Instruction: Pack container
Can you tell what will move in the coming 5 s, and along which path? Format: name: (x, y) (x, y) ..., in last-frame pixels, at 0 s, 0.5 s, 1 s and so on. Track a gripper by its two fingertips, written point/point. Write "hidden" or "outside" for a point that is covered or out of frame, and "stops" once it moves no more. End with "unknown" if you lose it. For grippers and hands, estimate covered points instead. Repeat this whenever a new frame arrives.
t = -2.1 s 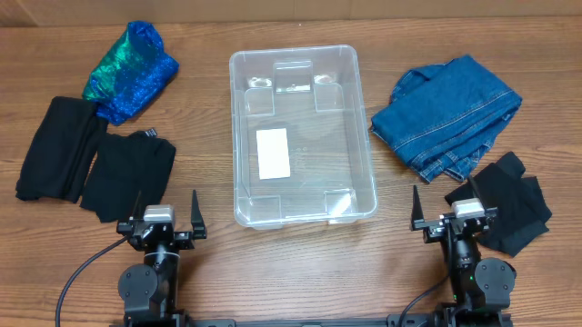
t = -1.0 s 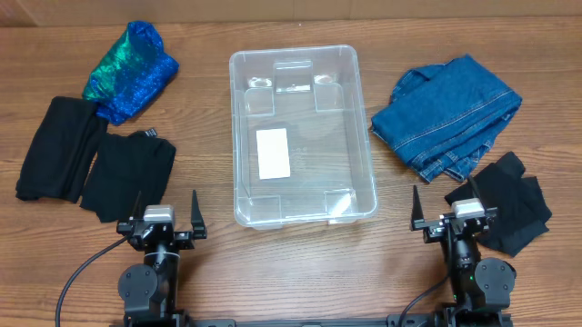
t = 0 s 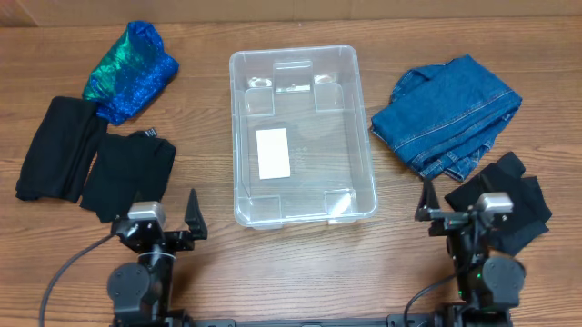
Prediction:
folded blue jeans: (446, 116) (446, 116) (446, 116) (446, 116) (446, 116) (446, 116) (446, 116) (446, 116) (435, 111) (420, 104) (420, 105)
robot's left gripper: (143, 193)/(193, 189) (127, 154)/(180, 146) (119, 139)/(175, 129) (120, 140)/(175, 130) (121, 142)/(176, 132) (124, 147)/(178, 137) (119, 148)/(174, 137) stops
robot's right gripper: (427, 176)/(480, 175) (449, 108)/(505, 112) (482, 76)/(537, 90) (495, 111)/(517, 137) (479, 123)/(500, 146) (481, 124)/(504, 147) (477, 122)/(497, 146) (474, 119)/(490, 143) (450, 104)/(471, 124) (439, 103)/(448, 114) (439, 107)/(444, 113)

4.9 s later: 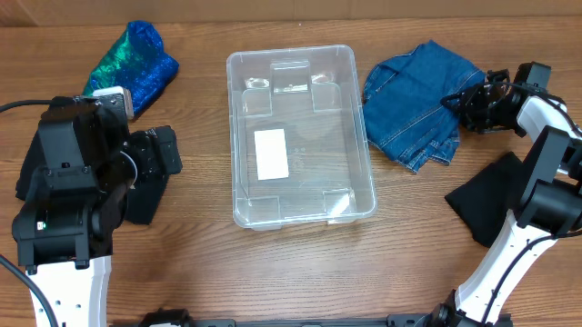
folded blue jeans: (420, 104) (420, 106) (417, 84) (394, 71) (313, 103) (299, 133) (300, 138) stops
robot's right gripper: (439, 107)/(444, 113) (445, 102)/(450, 108) (505, 31)/(512, 35) (416, 40)/(420, 37) (316, 90)/(321, 88) (300, 111)/(306, 110) (302, 110)/(326, 107) (333, 92)/(351, 86) (333, 130)/(333, 130) (339, 142)/(339, 142) (332, 132)/(333, 132)

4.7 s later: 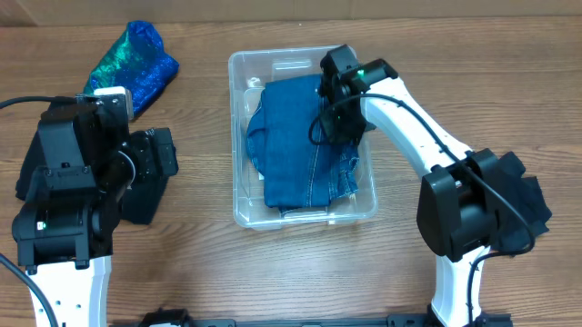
small black garment: (501, 204) (501, 204) (501, 204) (501, 204) (501, 204) (501, 204) (500, 204) (497, 204) (497, 203) (488, 198) (475, 190)
robot's right gripper: (340, 139)/(341, 138) (315, 144)/(316, 144) (318, 154)/(319, 153) (325, 86)/(361, 77) (548, 89)/outside (548, 159)/(575, 204) (514, 199)/(538, 238) (510, 214)/(534, 254) (503, 214)/(527, 253) (501, 190)/(516, 223) (486, 191)/(492, 212)

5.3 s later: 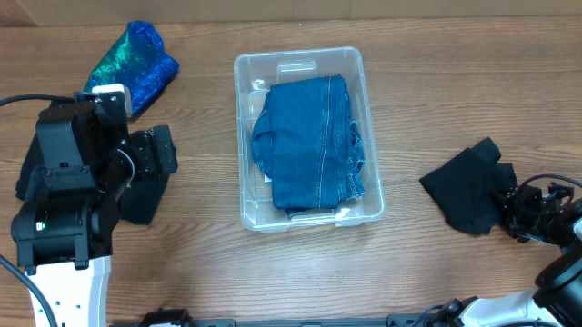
small black garment: (471, 187) (472, 188) (475, 173) (419, 92) (313, 73) (282, 89) (281, 99) (287, 105) (291, 108) stops
robot's left gripper: (111, 143)/(168, 135) (111, 142)/(168, 134) (111, 142)/(168, 134) (111, 142)/(168, 134) (111, 142)/(168, 134) (111, 142)/(168, 134) (110, 141)/(168, 135) (110, 141)/(168, 135) (110, 141)/(168, 135) (98, 159)/(158, 150) (125, 161)/(176, 163)
robot's right gripper: (485, 195)/(489, 211) (484, 204)/(485, 208) (492, 165)/(494, 168) (431, 61)/(433, 61) (298, 73)/(300, 72) (284, 88)/(286, 88) (275, 91)/(277, 91) (289, 97)/(327, 104) (330, 92)/(376, 91) (487, 69)/(548, 89) (480, 77)/(534, 99)

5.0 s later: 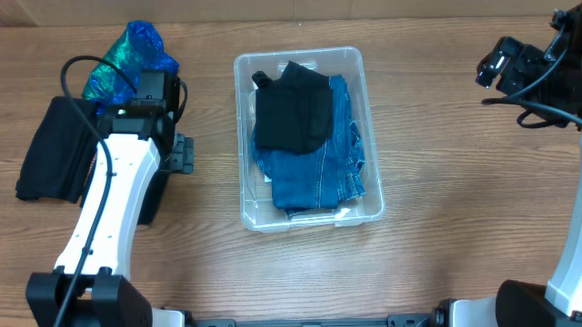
folded black garment with tag: (128, 175) (128, 175) (128, 175) (128, 175) (125, 170) (124, 150) (123, 131) (210, 100) (282, 135) (307, 156) (307, 156)
robot's left gripper: (125, 161)/(176, 163) (134, 176)/(180, 179) (136, 184)/(179, 190) (127, 184)/(169, 190) (127, 188)/(137, 189) (130, 195)/(130, 195) (110, 144)/(111, 144) (193, 88)/(194, 88) (284, 132)/(285, 133) (300, 155)/(300, 156) (299, 142)/(299, 143)

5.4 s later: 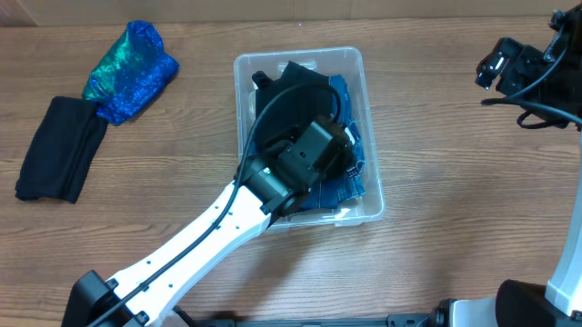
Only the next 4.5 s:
folded black garment with tag: (307, 156) (305, 170) (304, 174) (307, 170) (305, 174) stops
robot's left gripper: (296, 143)/(296, 143) (286, 156)/(295, 175) (289, 149)/(314, 193) (306, 160)/(307, 161) (321, 209)/(321, 209) (238, 116)/(290, 133) (81, 144)/(133, 138) (63, 156)/(110, 155) (68, 150)/(112, 157) (54, 160)/(98, 168)

